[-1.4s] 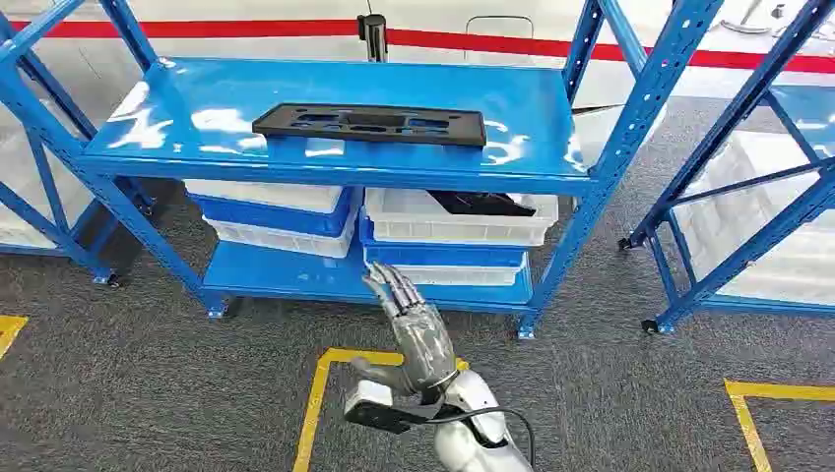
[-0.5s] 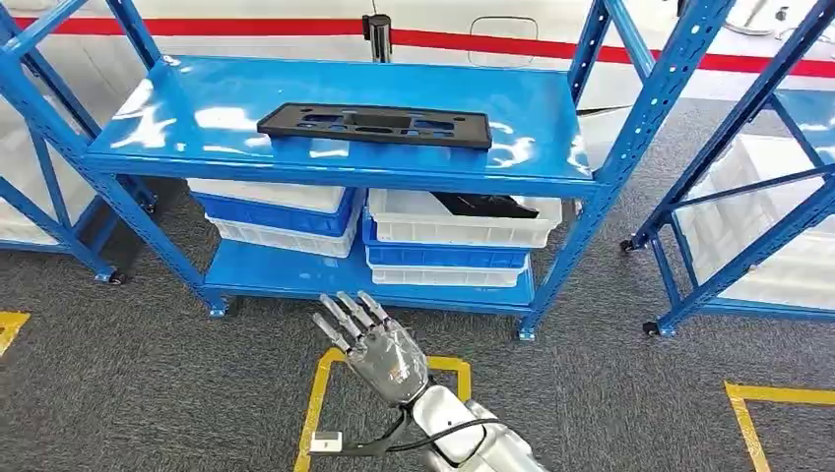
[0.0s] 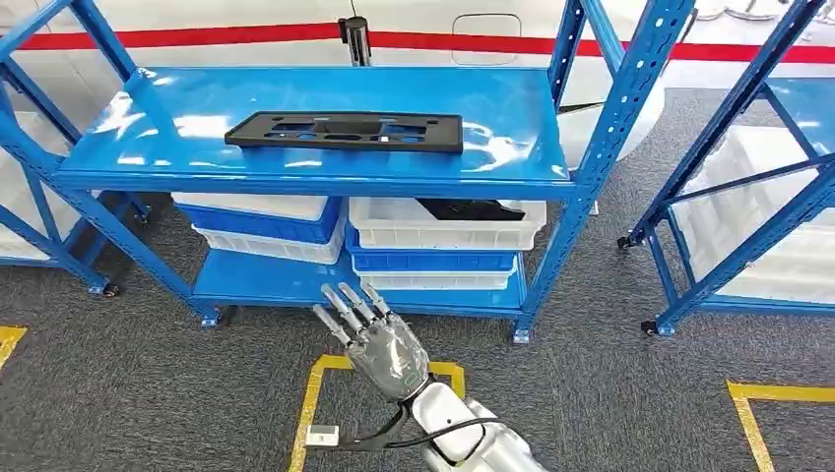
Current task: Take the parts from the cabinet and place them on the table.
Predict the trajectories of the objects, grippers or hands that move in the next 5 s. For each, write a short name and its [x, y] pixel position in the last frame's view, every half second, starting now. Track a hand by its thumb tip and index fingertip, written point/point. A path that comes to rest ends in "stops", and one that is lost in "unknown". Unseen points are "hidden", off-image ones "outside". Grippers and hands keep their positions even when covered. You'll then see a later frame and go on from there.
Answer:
black license plate bracket: [346, 132] [353, 136] [361, 140] [372, 148] [371, 165] [391, 191] [389, 220] [386, 240] [381, 246] [376, 252] [374, 254]
right robot hand: [357, 361]/[316, 306] [360, 354]/[319, 299] [364, 347]/[323, 291] [366, 343]/[328, 285] [370, 341]/[337, 282] [369, 334]/[331, 279] [382, 324]/[357, 266] [391, 312]/[373, 253] [393, 298]/[374, 241] [395, 284]/[376, 229] [398, 272]/[380, 219]

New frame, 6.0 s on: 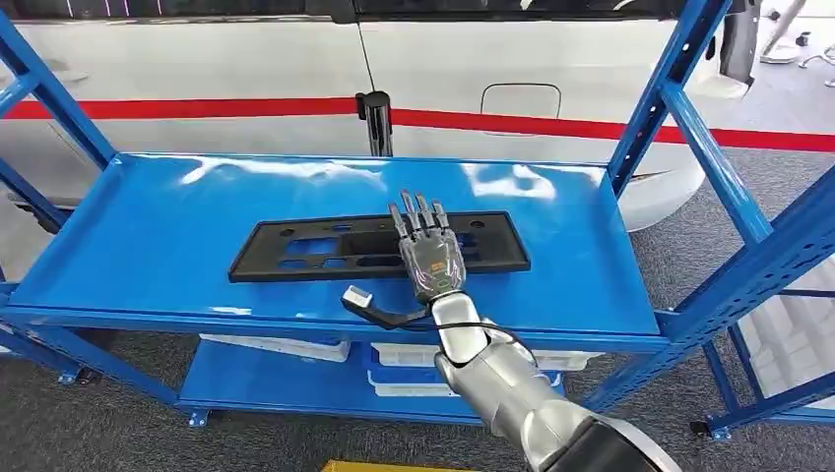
black license plate bracket: [380, 246] [370, 245] [369, 244] [378, 241] [382, 246] [386, 232] [438, 155] [491, 78] [501, 86] [464, 97] [446, 102]
right robot hand: [407, 254]/[393, 205] [402, 253]/[380, 208] [403, 253]/[381, 211] [408, 267]/[398, 248] [411, 269]/[401, 253] [420, 252]/[412, 240] [457, 206]/[469, 192] [494, 160]/[526, 143] [481, 176]/[517, 159] [459, 201]/[485, 171] [450, 206]/[479, 179]

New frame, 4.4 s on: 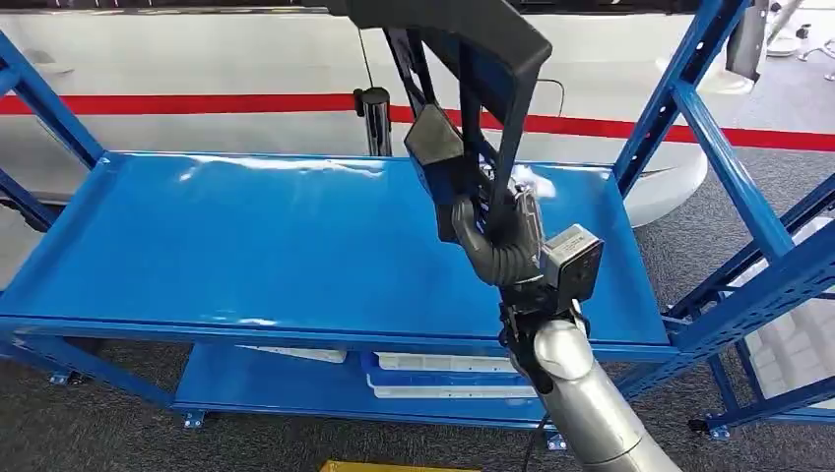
black license plate bracket: [467, 96] [450, 101] [447, 100] [426, 93] [443, 87] [426, 109] [402, 136] [384, 164] [363, 206] [314, 281] [316, 342]
right robot hand: [461, 200]/[487, 169] [452, 205]/[480, 177] [446, 205]/[474, 179] [437, 198]/[463, 173] [442, 192]/[470, 164] [440, 206]/[463, 178] [441, 224]/[461, 198] [438, 251]/[452, 221] [433, 272]/[446, 223] [416, 318]/[411, 274] [412, 365]/[401, 328]

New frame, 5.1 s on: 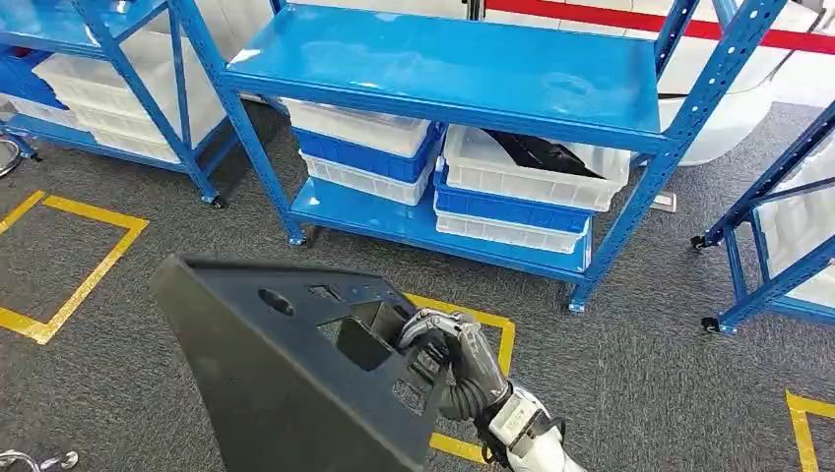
black license plate bracket: [321, 357] [319, 368] [320, 317] [314, 285] [342, 226] [381, 180] [390, 169] [395, 156] [429, 120] [481, 83] [522, 66]
right robot hand: [412, 377]/[401, 342] [402, 390]/[396, 357] [393, 360]/[391, 328] [385, 341]/[381, 309] [403, 302]/[408, 271] [426, 265]/[442, 241] [434, 252]/[451, 229] [435, 242]/[456, 220] [449, 206]/[474, 186] [481, 163]/[508, 147] [515, 137]/[542, 124]
human hand: outside outside outside outside outside outside outside [87, 63]/[93, 81] [130, 57]/[133, 74] [212, 35]/[214, 52] [285, 22]/[285, 38]

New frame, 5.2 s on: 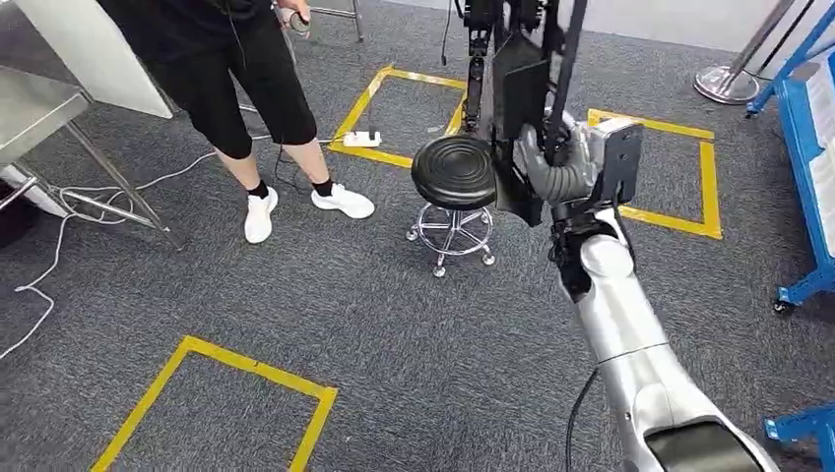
black license plate bracket: [534, 63] [536, 57] [360, 83] [248, 103] [189, 132] [170, 142] [171, 134] [181, 103] [185, 94] [188, 91] [193, 88]
right robot hand: [526, 130]/[553, 119] [524, 119]/[555, 107] [417, 162]/[439, 138] [346, 179]/[355, 145] [308, 193]/[310, 158] [292, 198]/[293, 162] [290, 194]/[293, 158] [286, 176]/[296, 140] [289, 171]/[299, 137] [293, 169]/[302, 136] [297, 166]/[307, 134]
human hand: [307, 20]/[305, 35] [388, 12]/[384, 27] [450, 16]/[444, 32] [536, 29]/[528, 45] [614, 43]/[603, 58] [707, 70]/[691, 86] [803, 105]/[783, 121] [825, 120]/[809, 135] [829, 124]/[813, 139] [829, 126]/[811, 141] [830, 131]/[814, 146]

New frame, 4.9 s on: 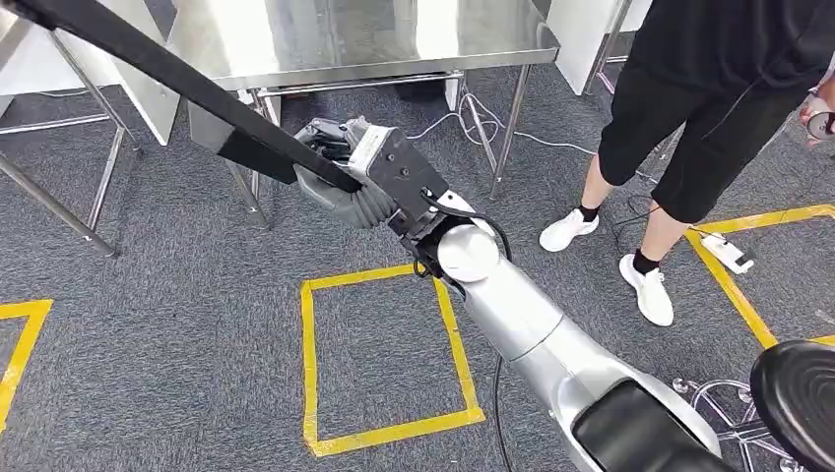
black license plate bracket: [190, 89] [198, 85] [198, 82] [199, 83] [202, 90] [205, 95] [198, 103] [195, 110] [189, 133] [180, 167] [162, 166]
right robot hand: [296, 168]/[305, 136] [301, 162]/[311, 131] [301, 160]/[311, 129] [301, 160]/[311, 130] [304, 167]/[314, 137] [306, 172]/[316, 143] [301, 176]/[308, 146] [306, 184]/[312, 155] [316, 204]/[318, 172] [316, 231]/[314, 200] [300, 231]/[298, 197]
human hand: [828, 128]/[810, 142] [833, 135]/[825, 152] [833, 130]/[830, 149] outside outside outside outside outside outside outside outside

